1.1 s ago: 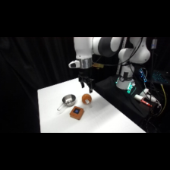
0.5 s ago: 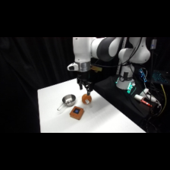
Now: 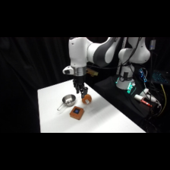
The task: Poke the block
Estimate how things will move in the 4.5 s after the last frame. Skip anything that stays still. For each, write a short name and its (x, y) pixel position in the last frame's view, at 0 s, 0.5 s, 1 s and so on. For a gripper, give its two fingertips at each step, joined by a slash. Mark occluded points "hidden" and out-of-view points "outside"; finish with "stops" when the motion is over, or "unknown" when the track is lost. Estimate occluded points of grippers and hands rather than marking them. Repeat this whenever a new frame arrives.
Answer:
black two-finger gripper: (78, 93)/(83, 98) (76, 97)/(78, 97) (76, 101)/(77, 101) (76, 105)/(77, 106) (77, 109)/(77, 110) (77, 111)/(78, 112) (77, 111)/(78, 112) (76, 107)/(77, 108) (76, 99)/(77, 100) (76, 95)/(78, 95)

